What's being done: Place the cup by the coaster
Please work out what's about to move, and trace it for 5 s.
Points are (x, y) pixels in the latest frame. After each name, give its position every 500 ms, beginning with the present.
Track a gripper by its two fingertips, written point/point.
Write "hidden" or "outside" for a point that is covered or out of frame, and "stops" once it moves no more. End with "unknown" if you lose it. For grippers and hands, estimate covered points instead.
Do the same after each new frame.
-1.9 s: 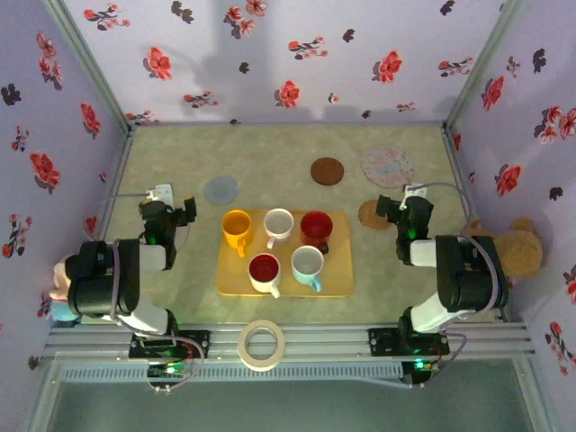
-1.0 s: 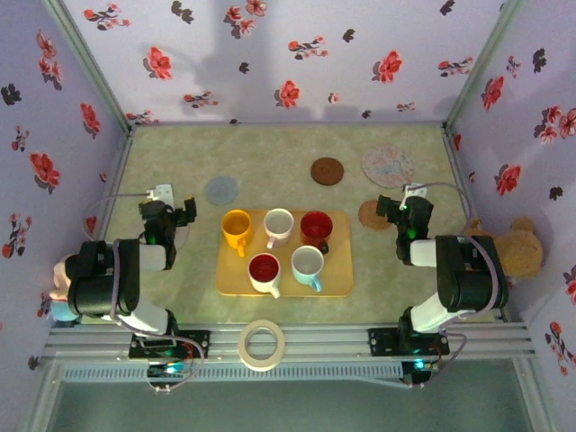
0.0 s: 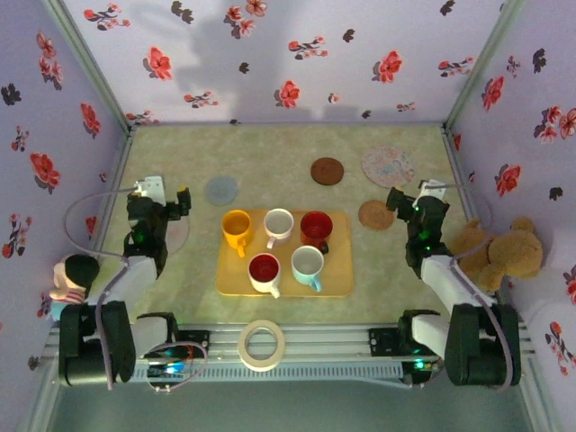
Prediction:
blue-grey round coaster: (221, 190) (221, 190) (221, 190) (221, 190) (221, 190) (221, 190) (221, 190) (221, 190) (221, 190) (229, 187) (235, 184)
robot's left gripper: (146, 190)/(180, 187) (141, 171)/(176, 166) (147, 180)/(180, 171) (165, 188)/(196, 179) (182, 188)/(204, 182) (190, 188)/(207, 184) (212, 181)/(212, 181) (217, 184)/(217, 184) (221, 187)/(221, 187) (227, 186)/(227, 186) (239, 180)/(239, 180)
robot's right gripper: (400, 189)/(432, 198) (405, 184)/(436, 198) (380, 174)/(408, 184) (361, 167)/(389, 175) (342, 173)/(370, 179) (331, 175)/(359, 181) (325, 163)/(353, 168) (296, 177)/(323, 178) (282, 186)/(308, 185) (283, 184)/(310, 183) (286, 182)/(314, 181)

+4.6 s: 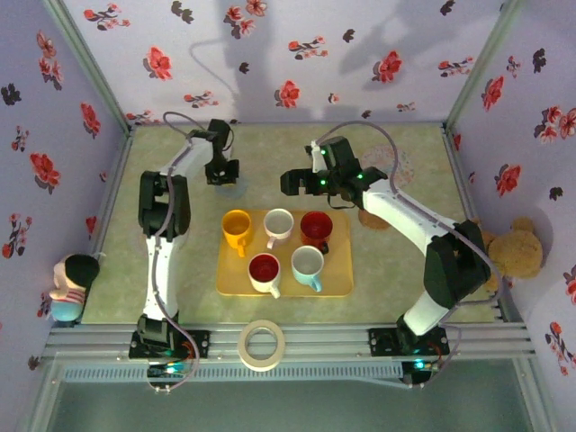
blue-grey round coaster: (230, 186) (237, 183) (243, 180) stops
robot's left gripper: (231, 184)/(231, 184) (240, 180)/(240, 180) (243, 178)/(243, 178) (243, 180)/(246, 179) (240, 162)/(250, 160) (213, 146)/(235, 143) (181, 181)/(210, 177) (164, 219)/(197, 211) (165, 233)/(194, 223) (170, 238)/(193, 229) (170, 237)/(187, 231)
robot's right gripper: (284, 184)/(310, 182) (286, 182)/(314, 181) (289, 182)/(318, 181) (292, 183)/(321, 182) (294, 186)/(323, 184) (289, 189)/(318, 184) (277, 206)/(305, 195) (265, 219)/(290, 205) (253, 219)/(277, 203) stops

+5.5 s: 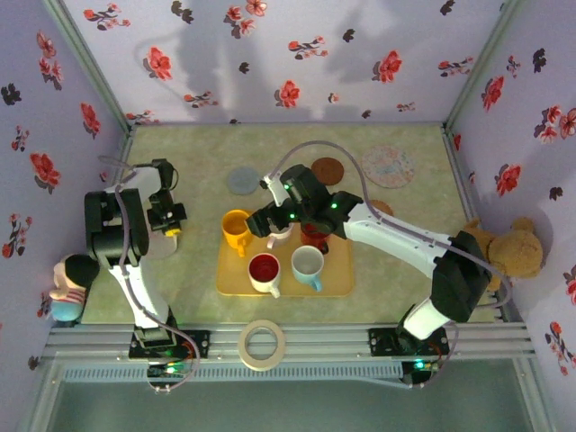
large pale pink coaster: (156, 232) (166, 210) (178, 196) (182, 192) (186, 188) (190, 184) stops
robot's left gripper: (174, 233)/(175, 233) (181, 204)/(182, 204) (195, 192)/(196, 192) (203, 183)/(203, 183) (206, 182)/(206, 182) (206, 182)/(209, 181) (203, 181)/(215, 175) (199, 181)/(218, 172) (194, 182)/(219, 170) (184, 151)/(212, 143) (186, 145)/(216, 150)
robot's right gripper: (250, 221)/(275, 203) (253, 221)/(278, 203) (254, 221)/(279, 202) (253, 219)/(278, 200) (251, 216)/(276, 196) (251, 214)/(276, 195) (250, 214)/(276, 195) (251, 214)/(276, 195) (249, 213)/(275, 194) (251, 193)/(279, 179) (272, 178)/(300, 169)

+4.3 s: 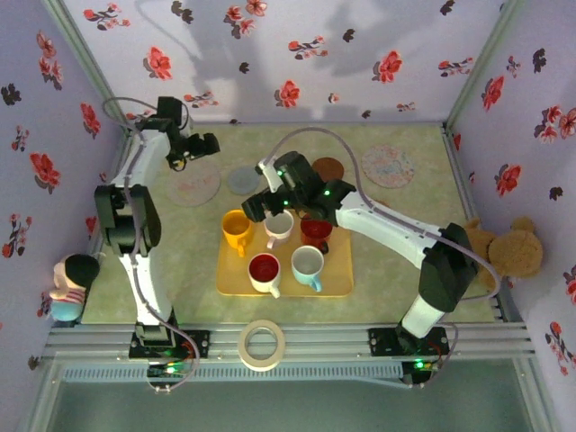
dark brown wooden coaster: (327, 171) (327, 171) (327, 171) (327, 171) (327, 171) (327, 171) (327, 171) (326, 172) (316, 175) (300, 177) (288, 177)
robot's left gripper: (187, 161)/(214, 151) (184, 144)/(214, 143) (195, 158)/(221, 171) (207, 182)/(229, 200) (214, 188)/(235, 207) (214, 187)/(236, 206) (214, 189)/(236, 206) (214, 188)/(236, 204) (213, 192)/(236, 208) stops
robot's right gripper: (248, 205)/(274, 188) (263, 180)/(290, 170) (287, 176)/(313, 171) (311, 162)/(328, 163) (323, 163)/(329, 163) (331, 157)/(331, 157) (330, 161)/(331, 161) (330, 166)/(330, 167) (311, 175)/(311, 175) (295, 178)/(296, 178) (282, 178)/(283, 178)

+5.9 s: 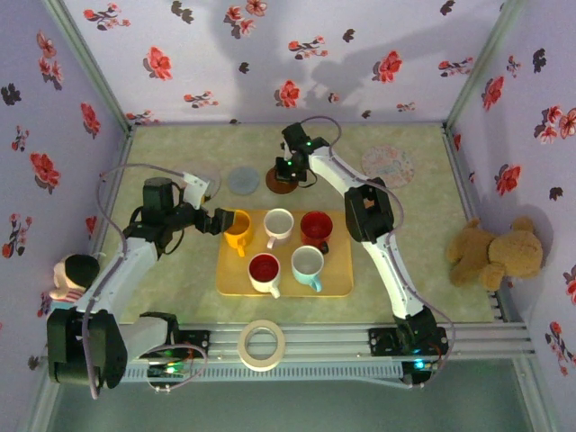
light brown wooden coaster: (375, 214) (375, 214) (375, 214) (375, 214) (375, 214) (375, 214) (375, 214) (375, 214) (375, 214) (372, 210) (367, 204)
robot's left gripper: (211, 197)/(234, 211) (211, 197)/(234, 211) (211, 196)/(234, 211) (211, 196)/(234, 210) (215, 177)/(239, 196) (234, 174)/(255, 197) (261, 183)/(278, 209) (282, 192)/(297, 217) (293, 196)/(307, 221) (295, 194)/(309, 218) (296, 192)/(311, 216)
robot's right gripper: (278, 181)/(278, 181) (278, 181)/(278, 181) (277, 182)/(279, 182) (278, 182)/(283, 183) (282, 155)/(296, 156) (303, 159)/(332, 159) (337, 175)/(370, 177) (366, 206)/(392, 210) (378, 211)/(391, 214) (382, 216)/(383, 216) (378, 217)/(378, 217)

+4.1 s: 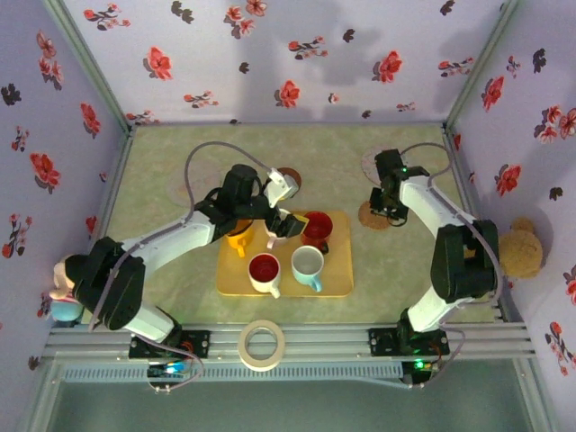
light brown wooden coaster: (375, 214) (371, 209) (366, 203) (362, 198) (343, 188) (331, 183) (327, 183) stops
robot's left gripper: (294, 196)/(308, 220) (295, 193)/(310, 217) (297, 192)/(311, 215) (294, 185)/(311, 209) (285, 181)/(303, 204) (280, 186)/(299, 208) stops
robot's right gripper: (379, 212)/(388, 214) (381, 217)/(382, 217) (376, 216)/(377, 216) (364, 202)/(364, 202) (346, 191)/(346, 191) (332, 186)/(333, 186) (328, 187)/(329, 187) (328, 187)/(328, 187) (326, 187)/(327, 188) (323, 187)/(328, 188) (326, 177)/(336, 178)

